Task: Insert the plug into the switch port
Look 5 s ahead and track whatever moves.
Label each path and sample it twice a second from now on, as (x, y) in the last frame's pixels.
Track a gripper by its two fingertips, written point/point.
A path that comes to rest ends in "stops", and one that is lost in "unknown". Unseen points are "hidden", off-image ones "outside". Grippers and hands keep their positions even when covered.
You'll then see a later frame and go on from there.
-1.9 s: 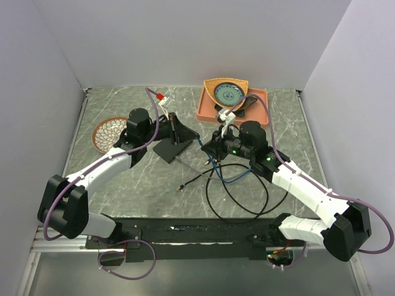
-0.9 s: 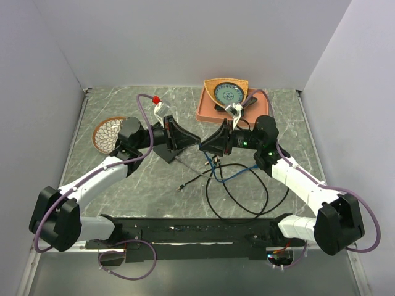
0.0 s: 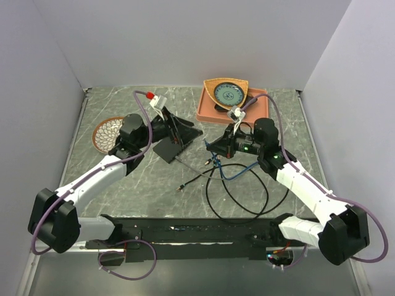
robot's left gripper: (193, 123)/(202, 131) (178, 108)/(192, 111) (164, 106)/(180, 105) (163, 123)/(177, 119) (164, 136)/(176, 130) stops
robot's right gripper: (207, 147)/(207, 147) (205, 150)/(205, 150) (200, 148)/(200, 148) (191, 151)/(192, 151) (188, 159)/(188, 159) (187, 161)/(187, 161) (186, 160)/(186, 160) (184, 158)/(185, 158) stops

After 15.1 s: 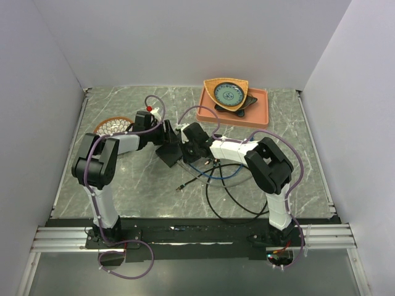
black cable: (235, 192) (235, 192) (235, 192) (235, 192) (235, 192) (235, 191) (235, 189) (236, 180) (237, 169) (236, 164) (231, 181)
robot's left gripper: (170, 142)/(179, 140) (160, 128)/(175, 125) (153, 106)/(167, 99) (162, 123)/(174, 115) (167, 122)/(179, 115) (169, 124)/(180, 116) (169, 123)/(181, 116) (168, 124)/(181, 118) (168, 124)/(180, 118) (169, 124)/(181, 118) (172, 140)/(182, 136)
robot's right gripper: (185, 160)/(186, 159) (179, 154)/(192, 148) (187, 143)/(205, 137) (211, 149)/(228, 148) (216, 160)/(226, 159) (220, 164)/(221, 163) (217, 155)/(218, 155) (227, 108)/(228, 108) (287, 69)/(288, 69) (253, 78)/(253, 77) (204, 164)/(204, 164)

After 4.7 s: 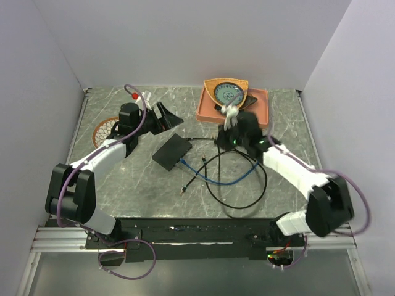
black cable: (230, 178) (233, 185) (233, 186) (233, 186) stops
robot's left gripper: (171, 125)/(182, 120) (175, 146)/(183, 143) (185, 147)/(189, 148) (191, 150)/(194, 152) (193, 150)/(193, 150) (191, 146)/(191, 146) (184, 142)/(184, 142) (181, 142)/(181, 142) (181, 142)/(181, 142) (181, 142)/(181, 142) (178, 141)/(183, 138)
robot's right gripper: (215, 142)/(216, 142) (196, 163)/(196, 163) (194, 165)/(194, 164) (192, 162)/(193, 161) (193, 160)/(194, 160) (195, 154)/(197, 152) (190, 153)/(203, 141) (182, 159)/(191, 148) (183, 156)/(189, 150) (185, 152)/(186, 151) (186, 150)/(186, 149)

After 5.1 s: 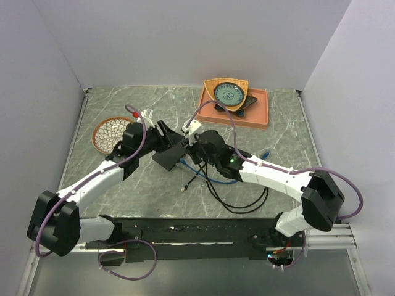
robot's left gripper: (175, 140)/(184, 137) (161, 111)/(176, 106) (159, 129)/(173, 122) (161, 138)/(174, 133) (163, 143)/(175, 139) (165, 143)/(176, 140) (166, 143)/(176, 140) (167, 142)/(176, 139) stops
robot's right gripper: (186, 150)/(187, 149) (195, 148)/(196, 147) (194, 155)/(195, 154) (192, 158)/(193, 157) (191, 160)/(192, 159) (193, 164)/(194, 164) (193, 164)/(194, 164) (192, 162)/(192, 162) stops

